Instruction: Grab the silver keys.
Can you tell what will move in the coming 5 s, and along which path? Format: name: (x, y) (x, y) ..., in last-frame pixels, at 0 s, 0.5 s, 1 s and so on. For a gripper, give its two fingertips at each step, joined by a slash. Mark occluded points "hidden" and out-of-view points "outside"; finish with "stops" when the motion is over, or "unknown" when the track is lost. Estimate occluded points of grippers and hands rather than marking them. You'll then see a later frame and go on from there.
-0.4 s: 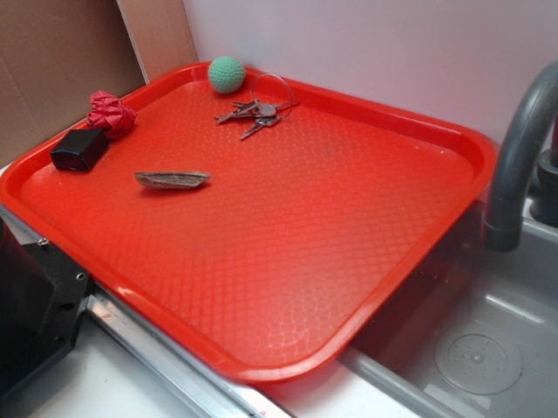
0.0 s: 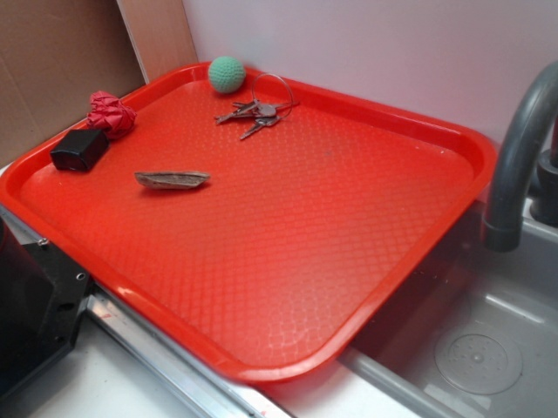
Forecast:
silver keys on a wire ring: (257, 111) (257, 111) (257, 111) (257, 111) (257, 111) (257, 111) (257, 111) (257, 111) (255, 112) (255, 112) (221, 52)
robot's right gripper: outside outside/(116, 18) (140, 21)/(138, 61) (186, 36)/(184, 81) (230, 48)/(230, 87) (231, 49)/(230, 88) (267, 77)/(261, 107) (285, 83)/(281, 108) (297, 105)/(295, 115) (279, 89)/(278, 98) outside

